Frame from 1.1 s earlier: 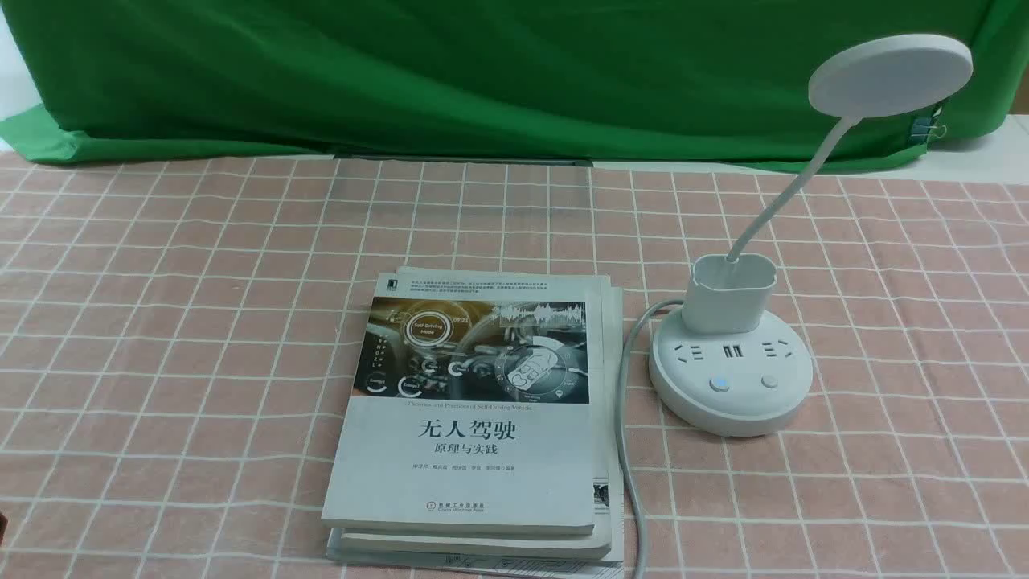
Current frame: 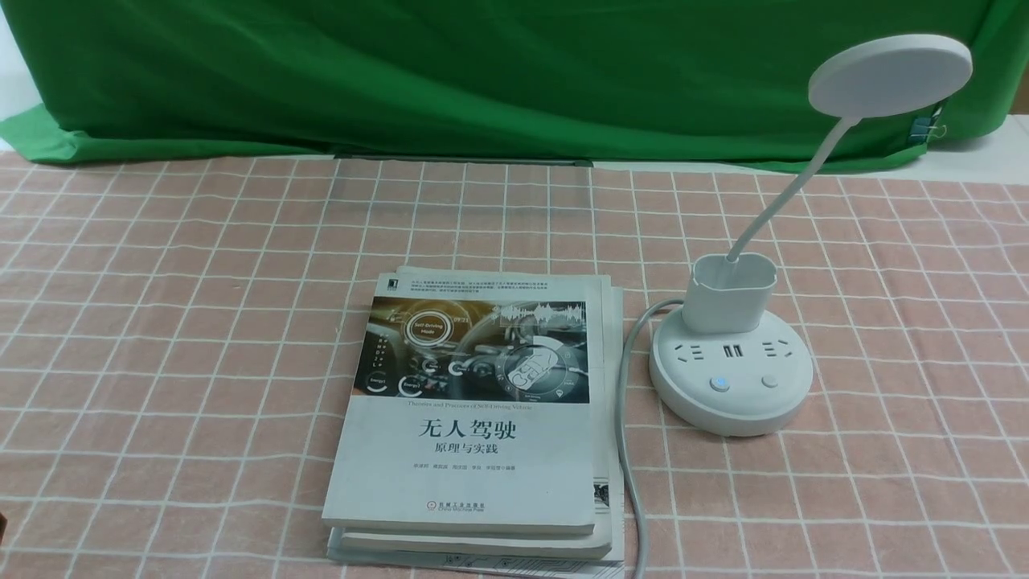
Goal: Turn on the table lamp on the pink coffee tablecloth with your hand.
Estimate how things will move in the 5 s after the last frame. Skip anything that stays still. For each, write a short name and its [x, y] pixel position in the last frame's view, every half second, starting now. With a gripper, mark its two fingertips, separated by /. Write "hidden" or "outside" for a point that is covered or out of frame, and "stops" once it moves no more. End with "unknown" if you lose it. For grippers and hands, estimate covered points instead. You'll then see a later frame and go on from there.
robot's right gripper: outside outside outside [913, 412]/[917, 411] [774, 389]/[777, 388] [750, 362]/[754, 360] [772, 372]/[776, 371] stops

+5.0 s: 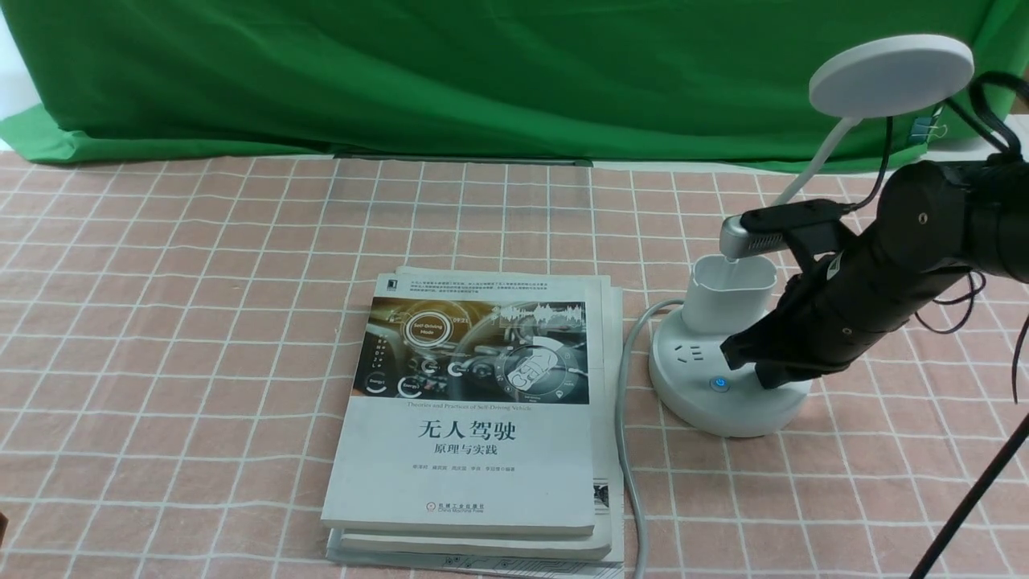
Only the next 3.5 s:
robot's right gripper: [766, 377]/[770, 376] [786, 340]/[789, 339] [880, 409]/[884, 408] [1003, 418]/[1010, 417] outside outside stops

